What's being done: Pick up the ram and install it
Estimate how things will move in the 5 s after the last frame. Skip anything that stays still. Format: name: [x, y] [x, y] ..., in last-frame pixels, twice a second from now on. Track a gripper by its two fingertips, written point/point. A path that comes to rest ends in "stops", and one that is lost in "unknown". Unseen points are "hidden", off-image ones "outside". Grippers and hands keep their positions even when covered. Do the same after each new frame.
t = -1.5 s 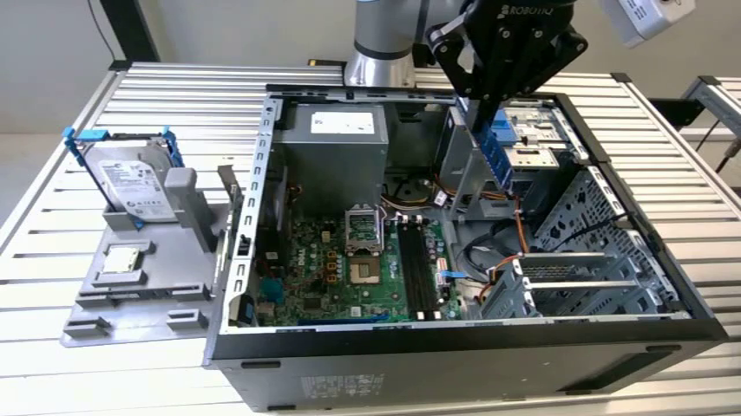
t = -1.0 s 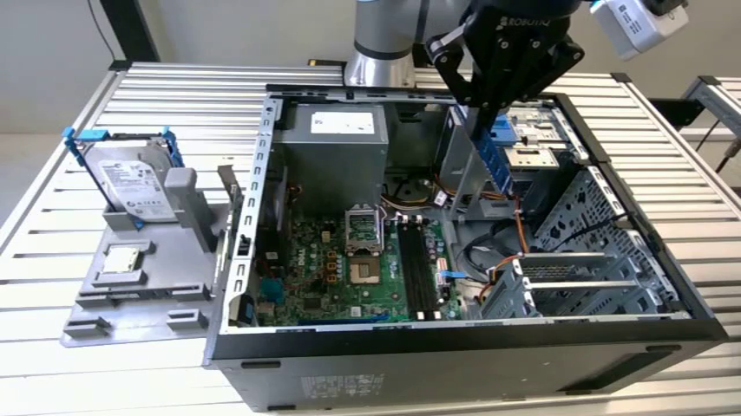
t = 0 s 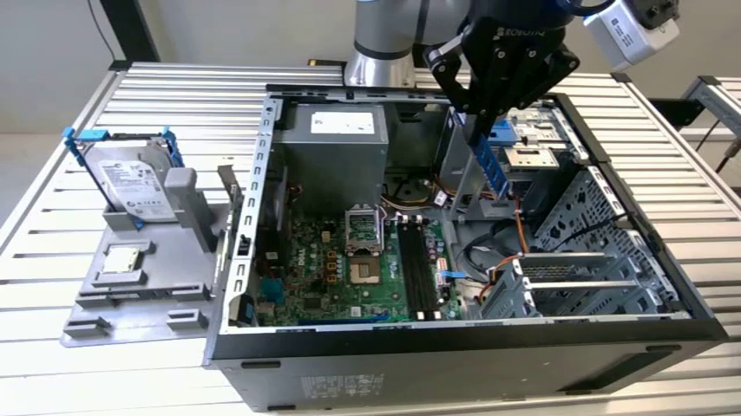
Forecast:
blue RAM stick: [478, 143] [477, 146] [476, 148] [475, 150] [472, 156] [469, 163] [467, 169] [464, 176] [461, 180] [456, 187] [454, 193]
black two-finger gripper: [468, 143]/[476, 142] [467, 146]/[475, 144] [466, 148]/[474, 147] [465, 150]/[474, 149] [463, 156]/[471, 155] [461, 163]/[469, 162] [459, 169]/[467, 168] [456, 176]/[464, 174] [454, 180]/[462, 179] [449, 187]/[457, 186] [448, 193]/[456, 191]

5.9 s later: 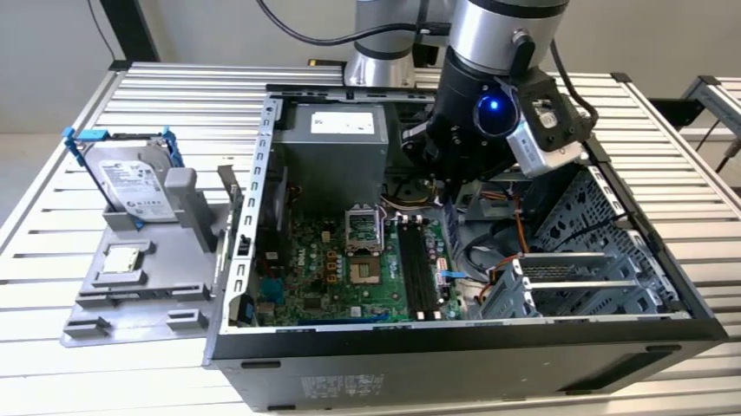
blue RAM stick: [450, 202] [449, 205] [448, 208] [447, 212] [445, 217] [443, 223] [442, 228] [441, 234] [440, 239] [439, 244] [437, 248]
black two-finger gripper: [445, 202]/[453, 201] [443, 205]/[451, 204] [442, 208]/[450, 207] [441, 212]/[449, 211] [440, 217]/[448, 216] [437, 223]/[446, 222] [437, 228]/[445, 227] [435, 234]/[443, 233] [434, 239]/[442, 238] [433, 244]/[441, 243] [432, 248]/[439, 247]

